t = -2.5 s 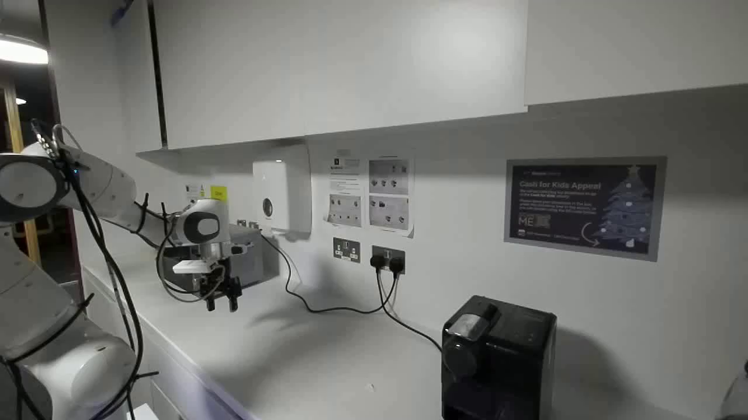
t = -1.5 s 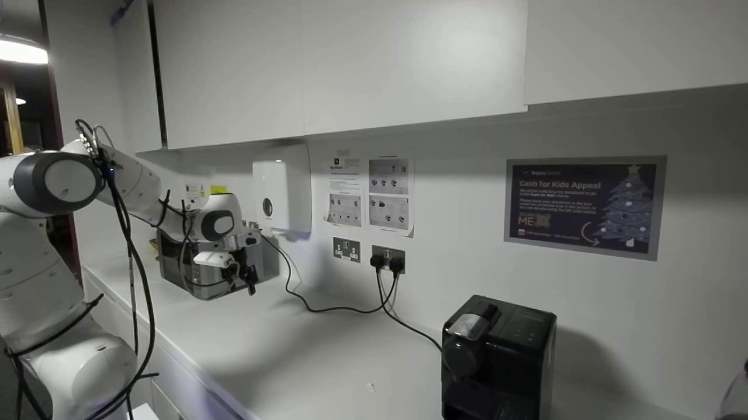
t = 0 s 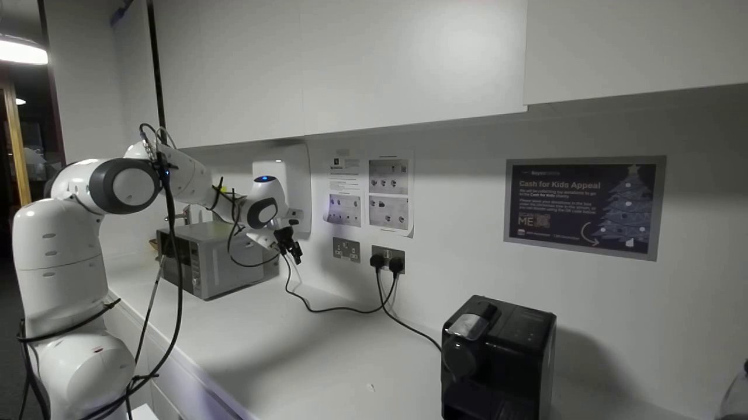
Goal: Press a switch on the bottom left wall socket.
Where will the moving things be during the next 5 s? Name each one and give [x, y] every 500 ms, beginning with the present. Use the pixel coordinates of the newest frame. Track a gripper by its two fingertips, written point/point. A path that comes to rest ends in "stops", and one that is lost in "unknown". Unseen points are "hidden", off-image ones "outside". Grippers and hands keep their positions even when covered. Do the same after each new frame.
gripper: [299, 263]/[286, 255] [312, 260]/[300, 255] [315, 259]/[311, 258] [318, 258]/[318, 258] [318, 258]/[318, 258] [318, 260]/[318, 260] [320, 262]/[320, 262] [326, 256]/[326, 256] [333, 251]/[333, 251] [337, 250]/[337, 250] [340, 248]/[339, 248]

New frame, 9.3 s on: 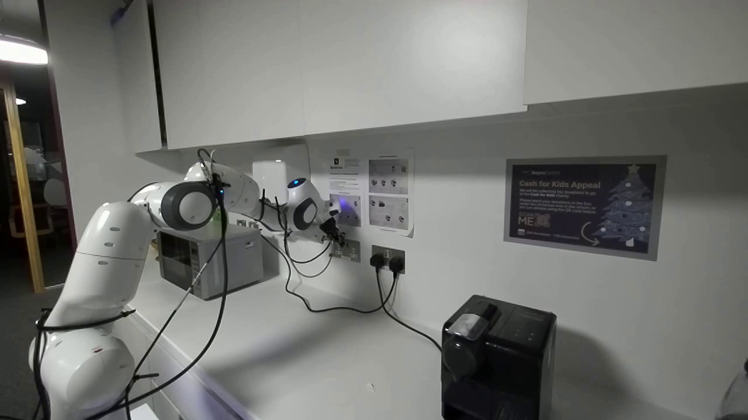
gripper: [343, 246]/[343, 246] [343, 244]/[343, 243] [343, 242]/[343, 242] [343, 238]/[343, 238] [339, 241]/[339, 240] [328, 249]/[328, 249] [314, 253]/[314, 253] [302, 256]/[301, 256] [299, 257]/[299, 257] [299, 259]/[299, 259] [295, 268]/[295, 268]

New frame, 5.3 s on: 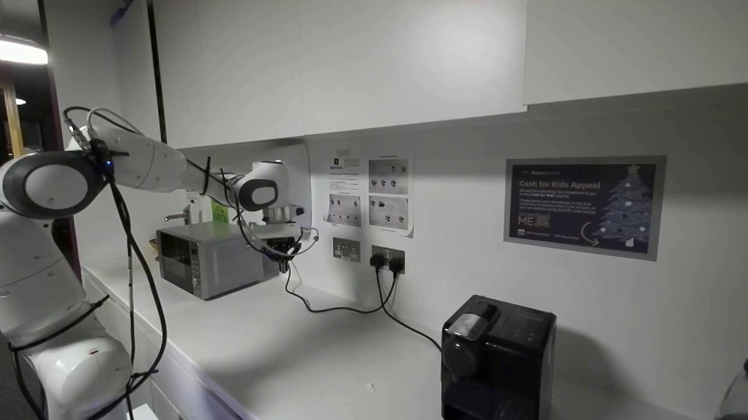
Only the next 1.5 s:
gripper: [286, 272]/[286, 272] [274, 272]/[273, 272] [265, 267]/[264, 267] [256, 269]/[256, 269]

